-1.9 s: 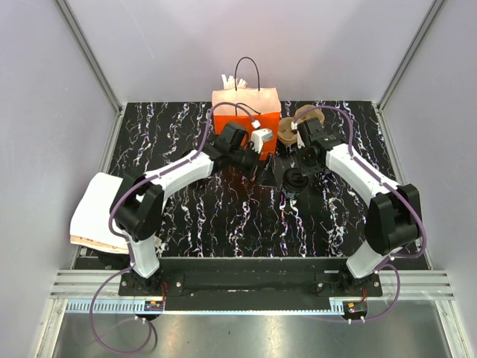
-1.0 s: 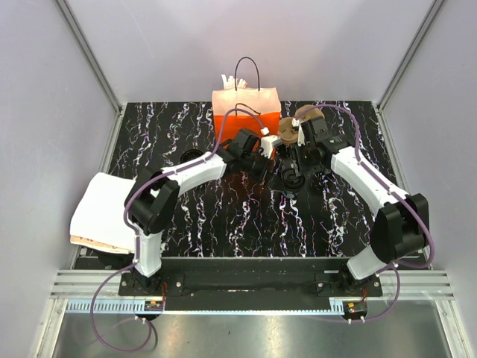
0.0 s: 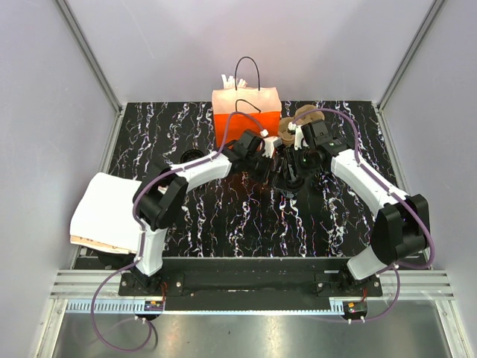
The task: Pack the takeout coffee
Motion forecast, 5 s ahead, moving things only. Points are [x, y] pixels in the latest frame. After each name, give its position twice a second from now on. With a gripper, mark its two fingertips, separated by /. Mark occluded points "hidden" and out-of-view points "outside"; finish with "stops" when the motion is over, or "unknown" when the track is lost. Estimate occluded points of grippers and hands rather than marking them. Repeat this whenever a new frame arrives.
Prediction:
robot's left gripper: [270, 183]/[286, 189] [270, 184]/[286, 189] [269, 179]/[284, 185] [276, 172]/[290, 179] [276, 174]/[290, 180] [276, 174]/[290, 180] [276, 175]/[290, 180] [276, 173]/[291, 178] [276, 165]/[291, 170] [269, 172]/[284, 177] [268, 172]/[283, 177]
robot's right gripper: [288, 179]/[299, 176] [288, 177]/[306, 169] [292, 176]/[309, 165] [293, 186]/[310, 173] [291, 186]/[309, 173] [292, 187]/[309, 174] [293, 186]/[310, 174] [292, 184]/[309, 171] [291, 180]/[307, 168] [297, 194]/[307, 181] [290, 196]/[298, 180]

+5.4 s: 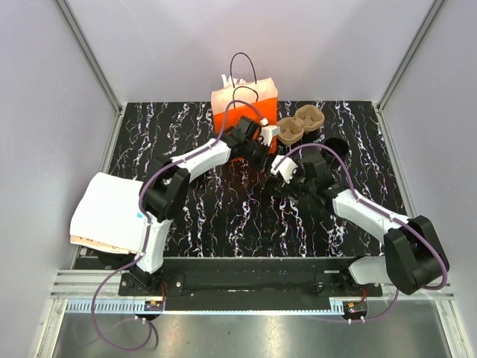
robot's left gripper: [268, 172]/[283, 177] [267, 171]/[281, 176] [259, 164]/[272, 173] [249, 169]/[259, 183] [210, 179]/[218, 192] [204, 182]/[212, 194] [204, 182]/[211, 193] [203, 181]/[210, 192] stops
robot's right gripper: [285, 191]/[294, 176] [280, 189]/[289, 173] [280, 191]/[289, 174] [274, 191]/[281, 174] [271, 188]/[272, 176] [275, 192]/[275, 181] [272, 191]/[271, 181] [270, 188]/[270, 181] [274, 189]/[273, 182] [271, 183]/[271, 183] [269, 178]/[269, 178]

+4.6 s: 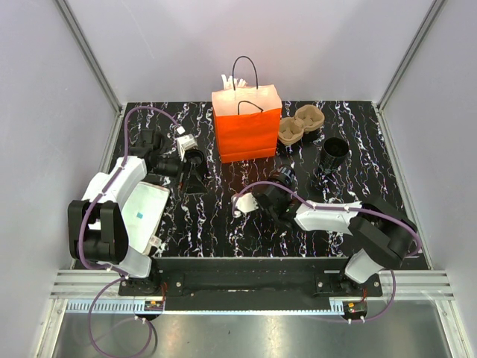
black lidded coffee cup: [279, 179] [274, 177] [268, 178] [278, 183] [277, 186] [275, 187] stops
robot's left gripper: [201, 179]/[208, 190] [202, 179]/[208, 190] [201, 180]/[208, 191] [207, 175]/[213, 189] [241, 167]/[250, 182] [256, 159]/[268, 171] [262, 163]/[274, 176] [264, 165]/[276, 178] [268, 168]/[279, 181] [268, 173]/[278, 185] [269, 176]/[277, 185]
robot's right gripper: [271, 183]/[271, 183] [268, 176]/[268, 176] [268, 170]/[268, 170] [286, 169]/[286, 169] [285, 175]/[285, 175] [283, 174]/[283, 174] [280, 178]/[284, 175] [278, 179]/[294, 167] [280, 196]/[293, 184] [280, 197]/[290, 188] [280, 195]/[287, 188]

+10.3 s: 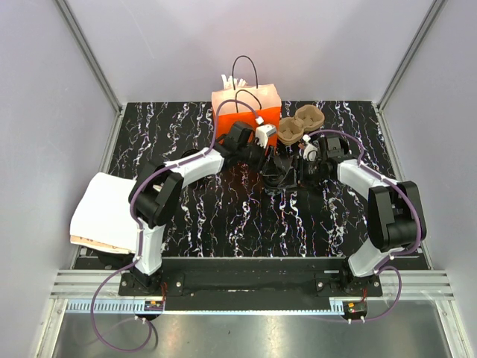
black lidded coffee cup: [274, 181] [274, 179] [275, 178] [275, 181] [275, 189] [273, 192] [273, 192] [273, 192] [273, 192] [276, 185] [290, 151]
robot's left gripper: [271, 170]/[278, 174] [272, 169]/[278, 173] [272, 167]/[278, 171] [272, 167]/[280, 172] [268, 174]/[280, 182] [264, 174]/[278, 184] [264, 160]/[277, 172] [215, 148]/[228, 161] [201, 155]/[214, 165] [200, 156]/[213, 166] [194, 124]/[209, 140]
robot's right gripper: [280, 187]/[286, 189] [280, 186]/[284, 187] [280, 185]/[283, 186] [282, 175]/[290, 177] [286, 169]/[295, 169] [290, 167]/[298, 166] [283, 173]/[291, 171] [281, 180]/[287, 177] [278, 182]/[283, 180] [281, 182]/[281, 182] [286, 160]/[286, 160]

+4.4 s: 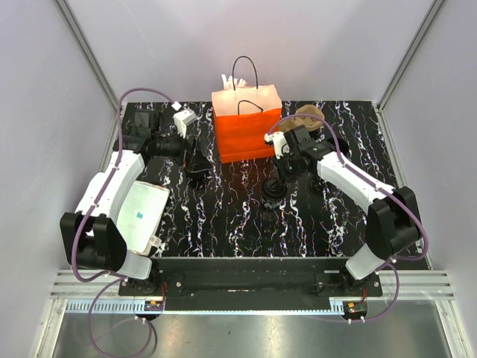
orange paper bag: [247, 124] [247, 124] [247, 124] [247, 124] [247, 124] [248, 126] [251, 132] [258, 149] [257, 165] [261, 171] [262, 172]
black lidded coffee cup: [273, 193] [287, 159] [301, 125] [318, 109] [321, 110] [321, 110] [320, 110] [316, 106] [309, 106] [296, 115] [293, 118]
robot's left gripper: [200, 156]/[213, 166] [196, 139]/[210, 152] [214, 100]/[227, 125] [232, 96]/[239, 122] [238, 107]/[242, 124] [244, 119]/[245, 122] [251, 126]/[251, 126] [259, 141]/[259, 141] [262, 155]/[262, 155] [261, 154]/[267, 163] [253, 138]/[265, 162]
robot's right gripper: [281, 182]/[281, 182] [284, 167]/[284, 167] [312, 117]/[312, 117] [340, 101]/[340, 101] [341, 104]/[341, 104] [339, 104]/[339, 104] [339, 104]/[339, 104] [337, 99]/[337, 99] [326, 100]/[326, 100] [314, 109]/[314, 109] [311, 112]/[311, 112]

